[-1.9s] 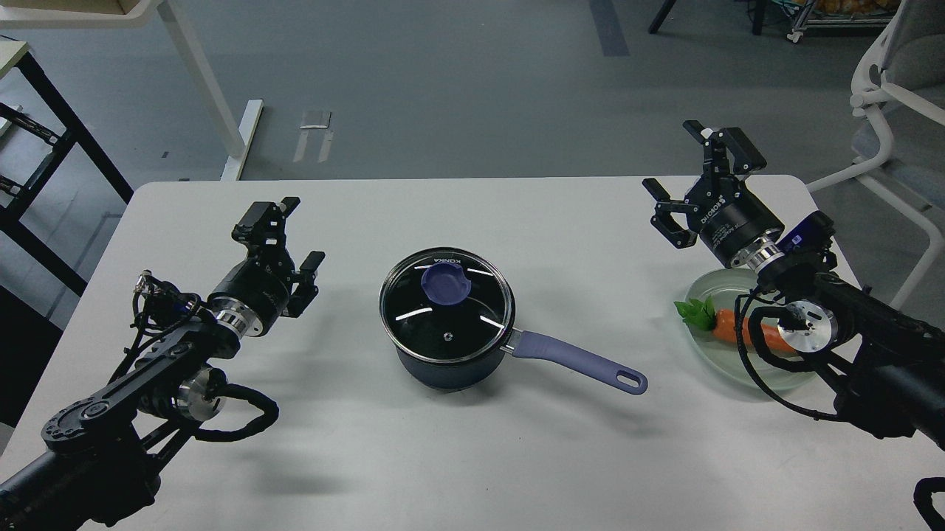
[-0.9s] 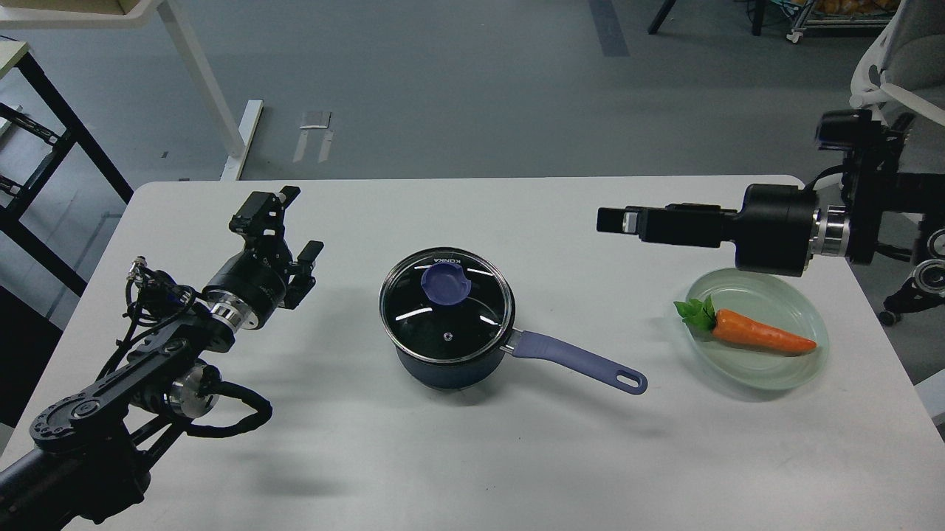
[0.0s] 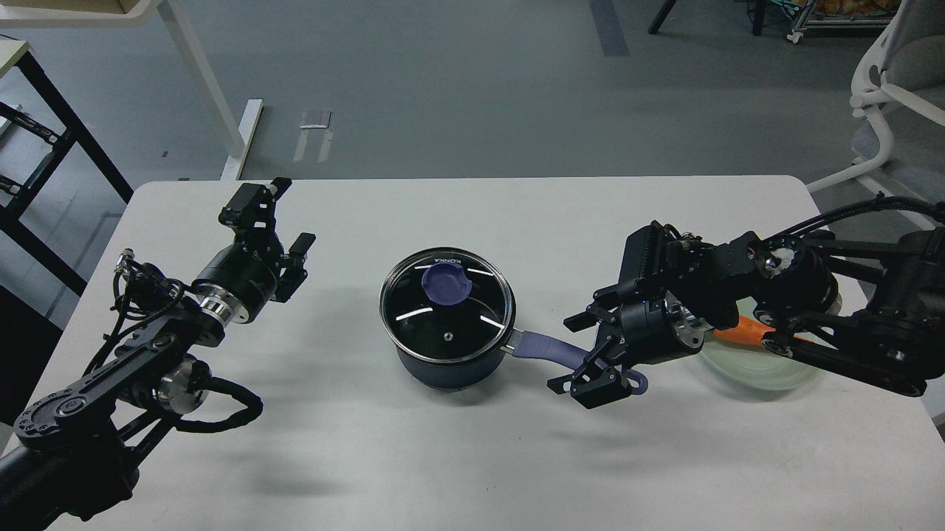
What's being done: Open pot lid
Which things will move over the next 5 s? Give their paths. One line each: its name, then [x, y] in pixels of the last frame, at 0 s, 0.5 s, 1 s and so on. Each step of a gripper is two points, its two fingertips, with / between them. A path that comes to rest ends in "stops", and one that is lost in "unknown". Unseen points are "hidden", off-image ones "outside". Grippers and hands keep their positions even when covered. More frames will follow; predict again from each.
robot's left gripper: [280, 180]/[304, 231] [281, 179]/[305, 230] [285, 177]/[309, 228] [287, 176]/[311, 227] [289, 172]/[311, 224] [422, 188]/[397, 194] [485, 317]/[465, 253] [468, 323]/[449, 262] [460, 315]/[439, 256] [460, 320]/[439, 267] [460, 312]/[445, 275]
robot's right gripper: [555, 387]/[569, 332] [551, 395]/[561, 359] [557, 390]/[566, 361] [561, 379]/[565, 366] stops

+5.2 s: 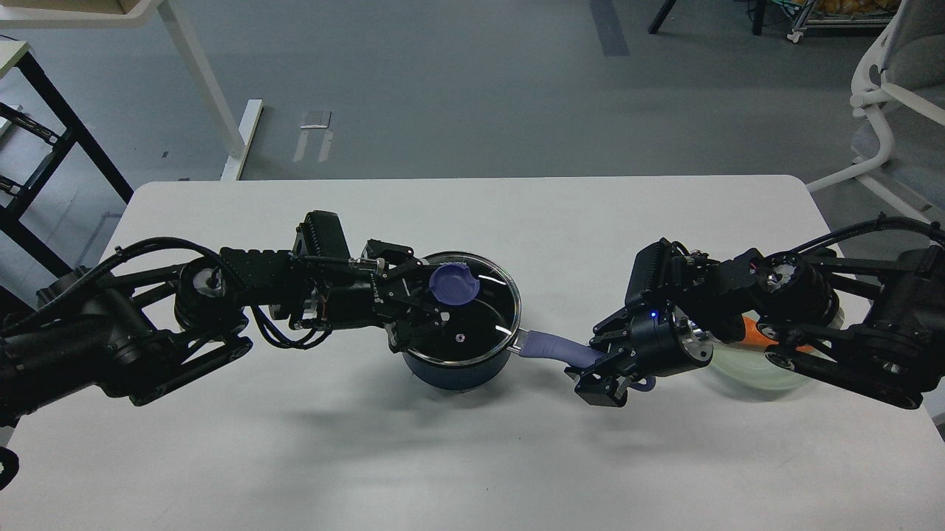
glass lid with blue knob: [455, 307] [443, 286] [393, 232] [268, 321] [250, 350] [240, 354] [235, 359] stops
robot's left gripper: [459, 304]/[450, 282] [461, 292]/[454, 277] [400, 224]/[391, 209] [258, 320]/[248, 304] [249, 345]/[237, 327] [240, 356]/[220, 327] [234, 368]/[200, 322] [244, 260]/[199, 245] [168, 155]/[170, 206] [190, 153]/[194, 205] [197, 143]/[210, 197]
robot's right gripper: [568, 379]/[571, 368] [567, 379]/[571, 368] [568, 379]/[572, 368] [571, 378]/[574, 367] [571, 378]/[575, 367] [571, 378]/[575, 367] [572, 378]/[576, 366] [572, 378]/[577, 365] [582, 391]/[601, 339] [581, 285]/[612, 258] [692, 12]/[672, 77]

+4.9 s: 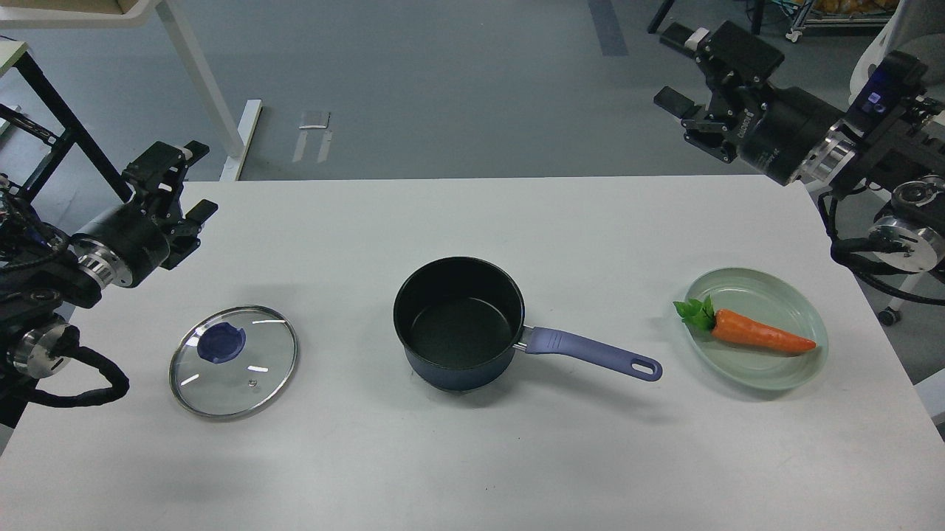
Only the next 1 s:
robot's left gripper: [196, 145]/[205, 198] [214, 189]/[247, 240] [249, 226]/[284, 274]
robot's right gripper: [658, 40]/[652, 97] [740, 61]/[694, 116] [729, 120]/[684, 167]

